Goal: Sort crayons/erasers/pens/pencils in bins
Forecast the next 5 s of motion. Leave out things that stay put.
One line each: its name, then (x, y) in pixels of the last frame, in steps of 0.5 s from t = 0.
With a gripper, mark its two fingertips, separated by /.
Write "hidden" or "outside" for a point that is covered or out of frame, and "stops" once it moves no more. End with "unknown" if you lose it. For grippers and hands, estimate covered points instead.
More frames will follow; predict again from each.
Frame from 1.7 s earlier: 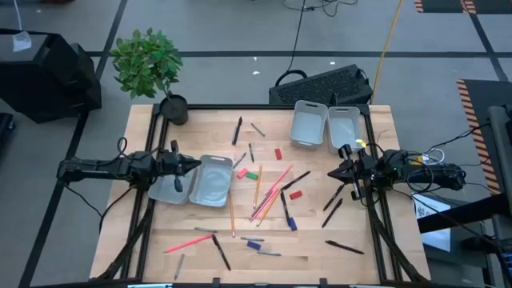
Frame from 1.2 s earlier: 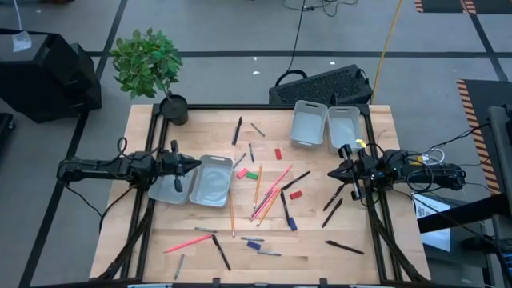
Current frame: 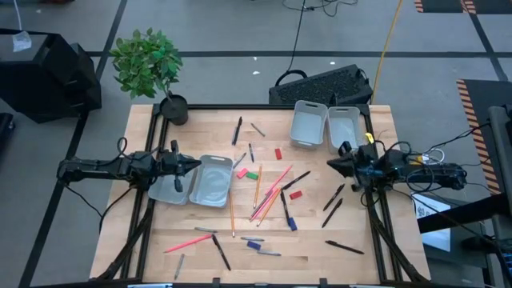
black pen: (296, 180) (296, 180) (296, 180) (296, 180) (296, 180) (296, 180) (299, 176) (306, 144) (311, 116) (308, 129) (308, 130)
robot's right gripper: (323, 164)/(323, 164) (304, 147)/(304, 147) (294, 174)/(294, 174) (298, 186)/(295, 179) (298, 180)/(296, 176) (298, 180)/(297, 178) (302, 179)/(301, 177) (299, 147)/(299, 145) (310, 114)/(312, 114) (308, 130)/(309, 130) (305, 124)/(309, 124)

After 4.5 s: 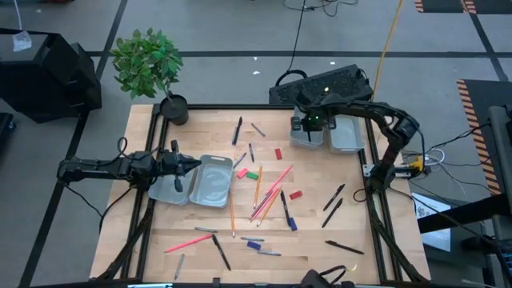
black pen: (334, 197) (334, 197) (334, 197) hidden (334, 197) (334, 197) (329, 194) (315, 169) (306, 127) (308, 123) (312, 128)
robot's right gripper: (308, 130)/(309, 130) (305, 124)/(309, 124) (297, 169)/(299, 169) (337, 207)/(341, 207) (332, 198)/(339, 201) (330, 195)/(334, 197) (331, 194)/(332, 194) (312, 176)/(313, 177) (304, 123)/(305, 123) (305, 125)/(306, 125) (305, 121)/(310, 119)

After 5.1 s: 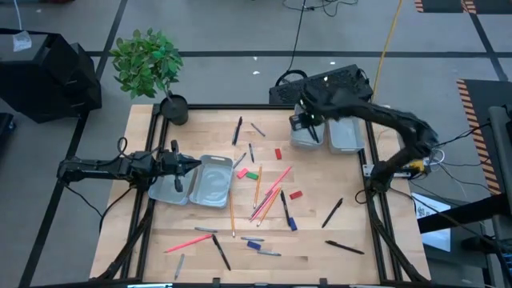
black pen: (332, 213) (332, 213) (332, 213) (333, 213) (332, 208) (320, 189) (295, 133) (302, 121) (304, 124) (302, 129) (302, 129)
robot's right gripper: (303, 123)/(310, 121) (323, 184)/(330, 184) (328, 212)/(335, 213) (331, 210)/(337, 212) (335, 207)/(336, 208) (321, 188)/(323, 188) (292, 126)/(293, 125) (305, 114)/(306, 114) (307, 126)/(309, 125) (301, 123)/(307, 121) (289, 168)/(294, 165)

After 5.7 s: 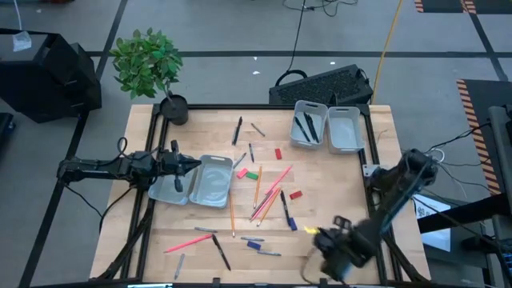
black pen: hidden hidden hidden (322, 207) (305, 151) (303, 129) (304, 128) (304, 128) hidden (304, 128) (304, 128)
robot's left gripper: (202, 163)/(202, 164) (202, 163)/(202, 164) (202, 163)/(202, 164) (202, 163)/(202, 164) (202, 163)/(202, 164) (202, 163)/(202, 164) (196, 154)/(196, 155) (201, 147)/(201, 148) (231, 137)/(233, 137) (238, 123)/(247, 125) (233, 120)/(241, 123)
robot's right gripper: (325, 247)/(328, 240) (344, 248)/(345, 241) (346, 239)/(347, 237) (326, 219)/(327, 218) (299, 145)/(300, 145) (305, 119)/(306, 118) (300, 119)/(305, 117) (293, 115)/(298, 111) (297, 120)/(300, 115) (307, 130)/(309, 125) (299, 127)/(301, 122)

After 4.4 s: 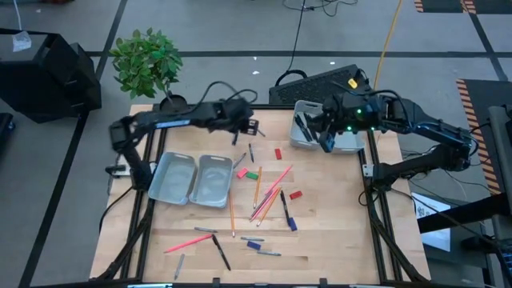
black pen: (238, 131) (238, 131) (238, 131) (238, 131) (239, 131) (262, 126) (302, 117) (313, 117) stops
gray crayon: (234, 136) (234, 136) (235, 136) (235, 137) (222, 127) (210, 116) hidden hidden hidden hidden hidden
robot's left gripper: (239, 123)/(246, 125) (233, 122)/(241, 124) (236, 123)/(243, 126) (236, 129)/(241, 131) (239, 130)/(240, 130) (264, 120)/(266, 120) (303, 108)/(305, 109) (312, 117)/(313, 118) (322, 110)/(323, 110) (321, 108)/(322, 109) (318, 105)/(319, 106)
robot's right gripper: (307, 127)/(309, 122) (303, 129)/(305, 124) (284, 128)/(286, 124) (285, 133)/(287, 130) (293, 138)/(296, 135) (311, 140)/(313, 136) (328, 149)/(329, 145) (322, 142)/(326, 137) (307, 123)/(310, 119) (309, 118)/(310, 117) (310, 117)/(310, 117)

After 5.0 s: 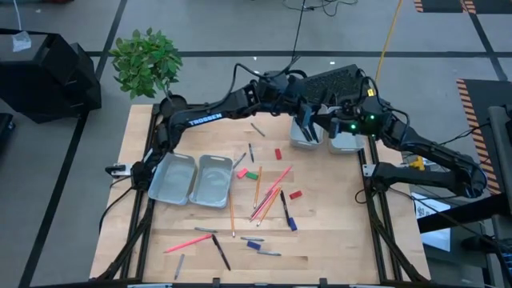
black pen: (311, 117) (308, 113) (306, 124) stops
gray crayon: hidden (209, 114) (210, 115) (211, 117) (212, 119) (214, 121) (215, 124) (216, 126) (218, 127) (219, 130) (220, 132)
robot's left gripper: (318, 105)/(319, 106) (262, 92)/(268, 103) (208, 91)/(217, 101) (207, 118)/(216, 128) (243, 152)/(252, 159) (265, 218)/(270, 226) (269, 251)/(270, 262) (263, 260)/(263, 272) (261, 264)/(260, 276) (263, 259)/(263, 271) (265, 257)/(265, 268)
robot's right gripper: (310, 117)/(310, 117) (305, 122)/(305, 122) (308, 129)/(309, 129) (306, 125)/(311, 123) (298, 125)/(302, 121) (306, 155)/(309, 149) (309, 199)/(309, 191) (303, 271)/(302, 261) outside/(302, 286) outside/(302, 285) (305, 286)/(302, 279)

